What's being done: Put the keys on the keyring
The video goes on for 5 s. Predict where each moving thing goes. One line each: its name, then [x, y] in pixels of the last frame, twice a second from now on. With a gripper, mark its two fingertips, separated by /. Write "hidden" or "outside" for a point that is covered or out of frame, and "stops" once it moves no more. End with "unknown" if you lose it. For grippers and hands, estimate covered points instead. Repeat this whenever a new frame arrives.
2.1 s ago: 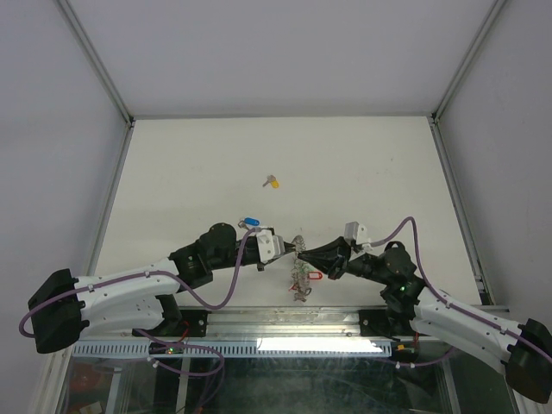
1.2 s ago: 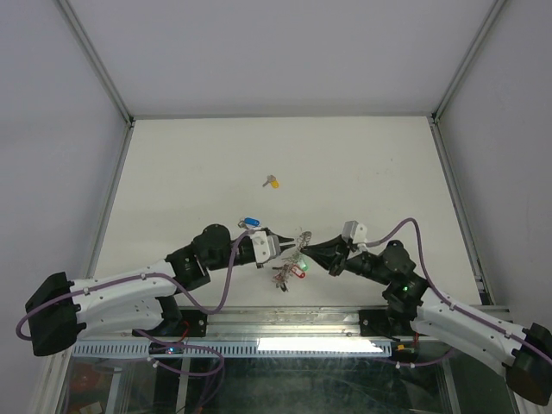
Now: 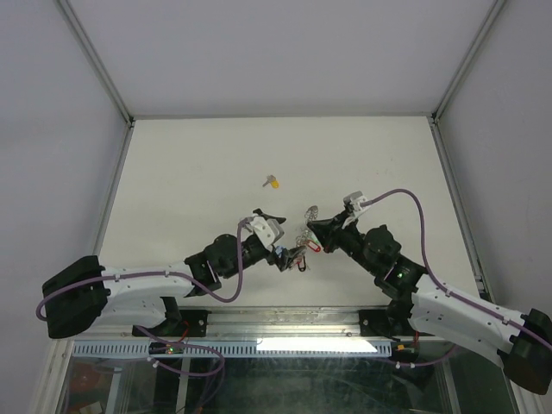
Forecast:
large metal keyring with tagged keys: [306, 234] [308, 234] [308, 236] [307, 238] [306, 240] [304, 241] [302, 244] [302, 248] [299, 255] [296, 263] [294, 268]
robot's left gripper: [287, 220]/[305, 245] [300, 222]/[314, 239] [302, 225]/[306, 230] [301, 225]/[305, 230] [301, 227]/[304, 231] [302, 230]/[306, 235] [302, 232]/[305, 237] [293, 232]/[300, 243] [291, 245]/[293, 250] [295, 256]/[296, 262] [294, 255]/[296, 262]
robot's right gripper: [309, 223]/[309, 223] [309, 221]/[309, 221] [311, 222]/[311, 222] [311, 224]/[311, 224] [308, 224]/[308, 224] [308, 224]/[308, 224] [312, 227]/[312, 227] [312, 233]/[312, 233] [304, 247]/[304, 247] [300, 253]/[300, 253] [298, 258]/[298, 258]

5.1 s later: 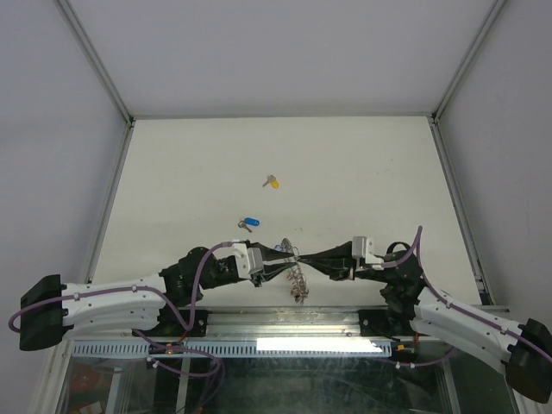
robot's left gripper: [295, 255]/[296, 262] [297, 258]/[297, 262] [296, 256]/[296, 258] [294, 259]/[294, 260] [290, 272]/[290, 273] [289, 285]/[289, 286] [287, 288]/[287, 289] [286, 289]/[286, 290] [286, 290]/[286, 291] [286, 290]/[286, 291] [286, 279]/[286, 287]
robot's right gripper: [298, 258]/[298, 258] [297, 258]/[297, 258] [296, 259]/[296, 259] [300, 253]/[301, 245] [301, 250]/[305, 240] [302, 266]/[303, 258] [292, 270]/[293, 264] [285, 280]/[286, 275] [283, 283]/[283, 278] [282, 283]/[282, 283] [282, 270]/[282, 270]

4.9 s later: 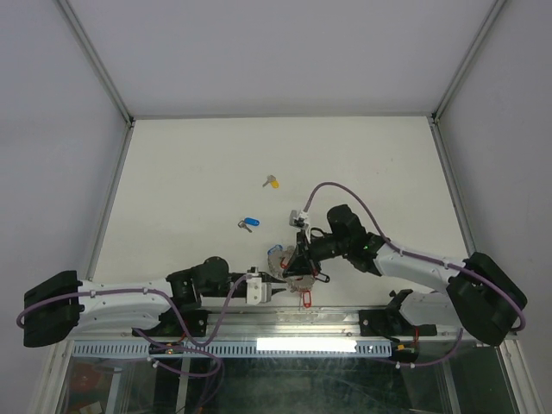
robot's left gripper: [286, 282]/[286, 288] [280, 267]/[282, 277] [278, 256]/[281, 265] [282, 257]/[285, 266] [290, 261]/[292, 269] [289, 261]/[291, 269] [290, 261]/[292, 266] [292, 262]/[292, 263] [291, 257]/[291, 258] [290, 252]/[290, 253] [292, 251]/[292, 252]
robot's right gripper: [282, 274]/[282, 274] [290, 252]/[290, 252] [292, 256]/[292, 256] [292, 259]/[292, 259] [292, 260]/[292, 260] [293, 262]/[293, 262] [293, 263]/[293, 263] [292, 263]/[292, 263] [295, 263]/[294, 257] [298, 261]/[298, 254] [295, 255]/[295, 249]

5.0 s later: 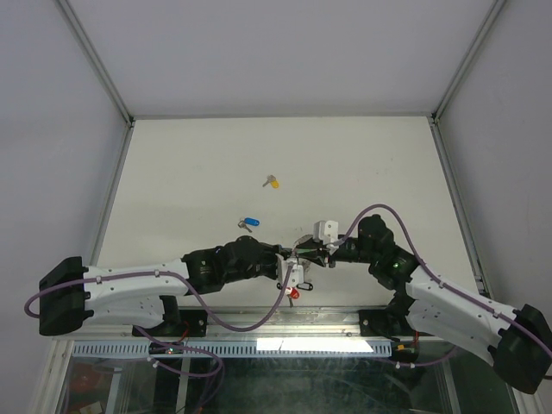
large metal keyring with tagged keys: [298, 261] [299, 260] [299, 260] [310, 258] [299, 268] [296, 269] stops
robot's left gripper: [292, 250]/[292, 252] [293, 250]/[293, 251] [292, 250]/[292, 251] [283, 244]/[285, 256] [288, 249]/[290, 258] [290, 255]/[292, 264] [294, 258]/[295, 267] stops
robot's right gripper: [295, 255]/[295, 249] [293, 255]/[293, 250] [293, 253]/[293, 253] [300, 252]/[300, 252] [298, 258]/[298, 258] [299, 259]/[299, 259] [299, 261]/[299, 261] stops

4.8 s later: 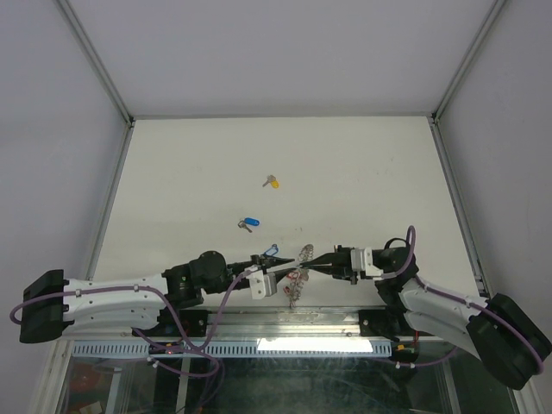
robot's right gripper: [300, 264]/[300, 264] [299, 264]/[299, 264] [299, 264]/[299, 264] [299, 265]/[299, 265] [299, 265]/[299, 265] [298, 264]/[298, 264] [298, 263]/[298, 257] [299, 259]/[299, 253] [297, 257]/[297, 251] [296, 251]/[296, 244] [295, 259]/[294, 252]

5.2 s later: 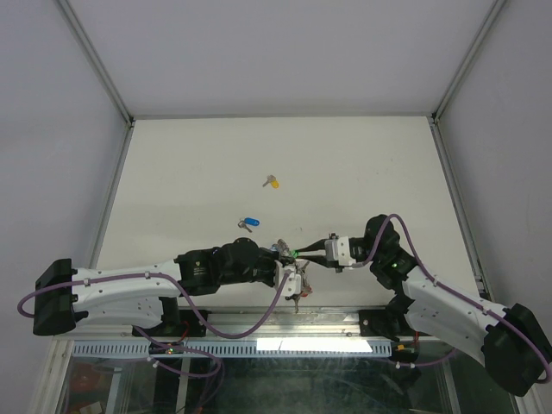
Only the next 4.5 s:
large metal keyring with tagged keys: [293, 267] [293, 267] [294, 266] [294, 266] [294, 266] [294, 266] [294, 266] [297, 265] [297, 261] [298, 246]
robot's left gripper: [294, 259]/[294, 260] [292, 255]/[292, 257] [294, 251]/[294, 257] [294, 254]/[294, 255] [294, 254]/[294, 255] [294, 255]/[294, 256] [295, 254]/[295, 257] [278, 238]/[286, 259] [263, 229]/[282, 250] [249, 224]/[275, 240]
robot's right gripper: [295, 257]/[294, 254] [297, 257]/[297, 257] [297, 257]/[297, 257] [297, 260]/[297, 256] [298, 260]/[298, 255] [297, 257]/[297, 254] [296, 255]/[296, 255] [300, 254]/[300, 254] [302, 248]/[302, 248] [302, 237]/[302, 237]

